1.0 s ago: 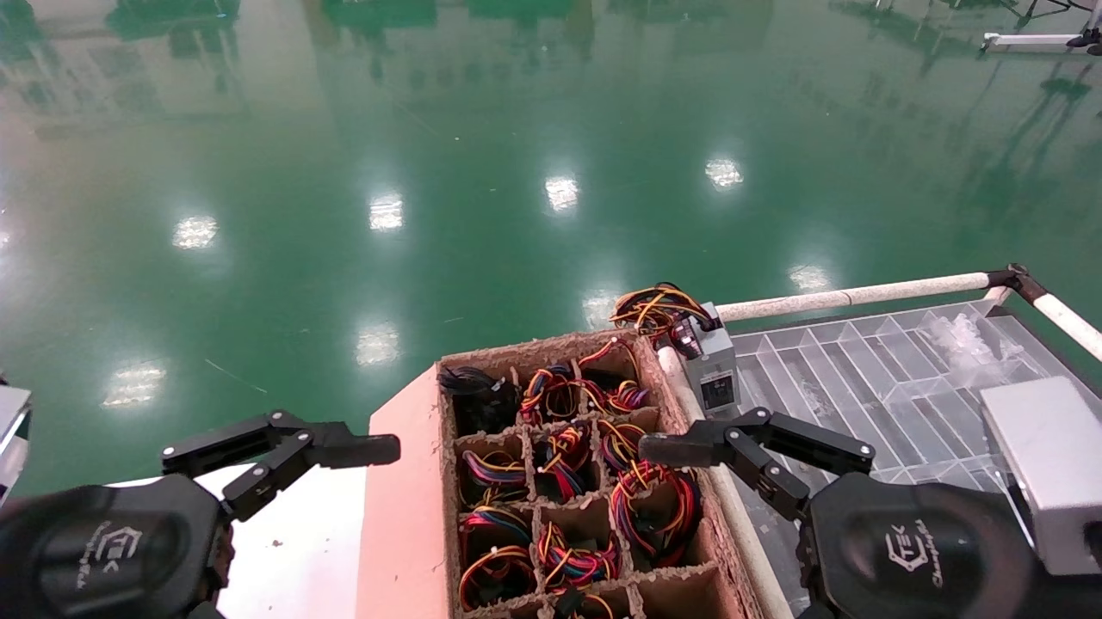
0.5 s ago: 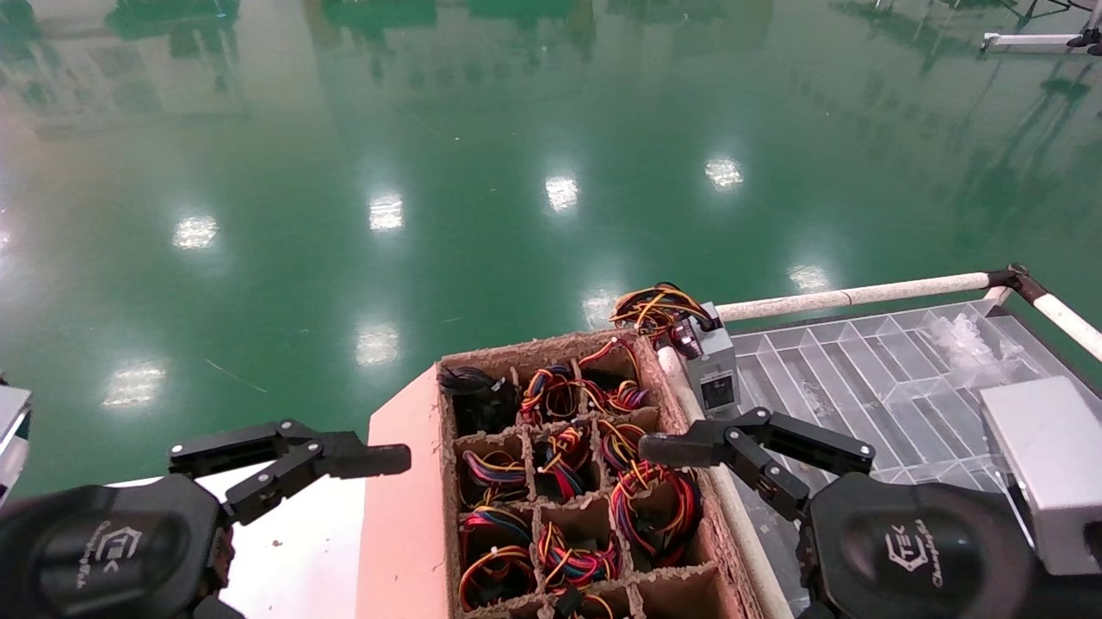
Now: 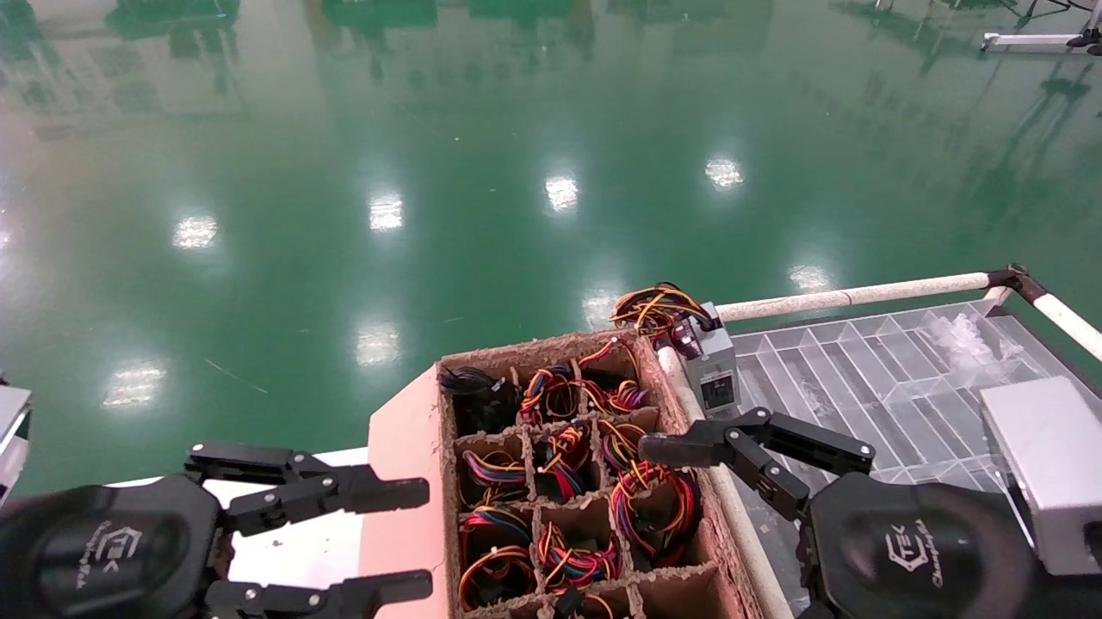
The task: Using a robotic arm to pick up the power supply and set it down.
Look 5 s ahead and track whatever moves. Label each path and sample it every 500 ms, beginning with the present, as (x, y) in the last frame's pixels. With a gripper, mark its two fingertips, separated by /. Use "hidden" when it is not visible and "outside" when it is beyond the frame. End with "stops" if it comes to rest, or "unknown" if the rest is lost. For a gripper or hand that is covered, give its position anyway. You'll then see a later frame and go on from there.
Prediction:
grey power supply with coloured cables: (656, 519) (656, 519) (656, 519) (656, 519) (656, 519) (656, 519) (660, 494) (669, 432) (678, 370) (760, 295) (771, 334)
robot's left gripper: (418, 591)/(418, 482) (427, 548)/(427, 515) (428, 536)/(428, 526) (428, 536)/(428, 526) (428, 536)/(428, 526) (428, 537)/(428, 526) (426, 554)/(426, 510) (414, 600)/(415, 475) outside/(399, 454) outside/(395, 448) outside/(395, 448)
robot's right gripper: outside/(651, 489) (683, 606)/(691, 482) (700, 557)/(711, 461) (665, 531)/(672, 447) (665, 523)/(668, 458) (660, 505)/(661, 473) (655, 480)/(656, 471) (652, 386)/(653, 379) (693, 238)/(695, 231) (773, 194)/(775, 187) (787, 235)/(789, 228)

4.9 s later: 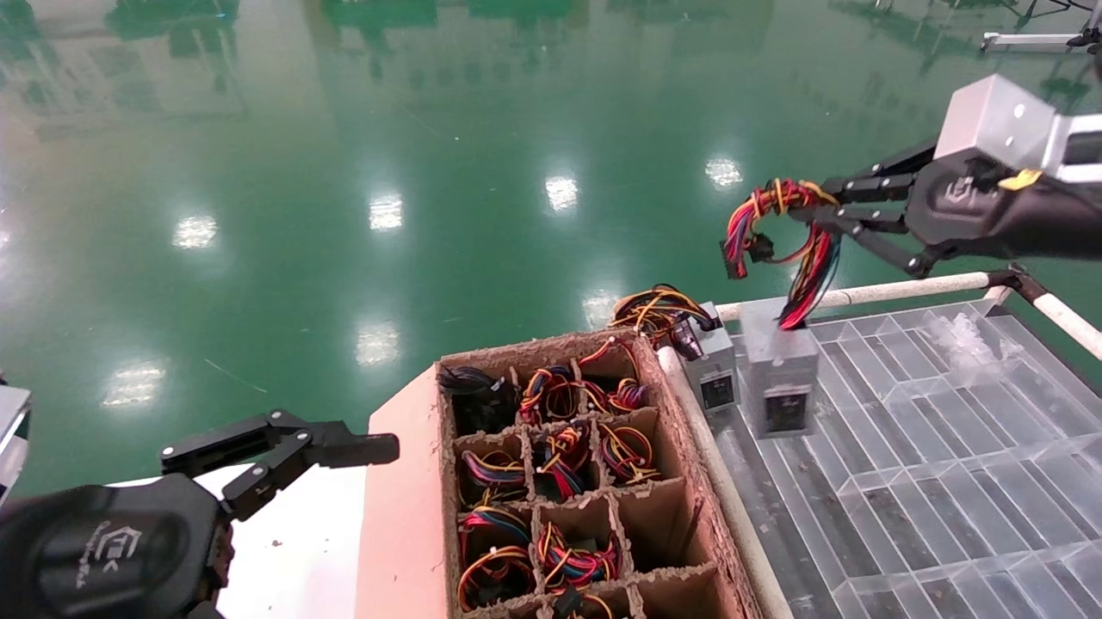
grey power supply with coloured cables: (780, 328) (735, 356) (761, 375) (773, 378) (784, 382) (759, 365) (749, 358) (768, 365) (749, 395) (751, 408) (750, 415)
robot's right gripper: (791, 223)/(793, 216) (763, 272)/(765, 266) (783, 291)/(785, 285) (808, 299)/(809, 293) (815, 296)/(817, 290) (764, 283)/(765, 276) (773, 266)/(774, 259) (781, 279)/(782, 273) (768, 311)/(769, 305) (778, 328)/(779, 322) (775, 334)/(780, 314)

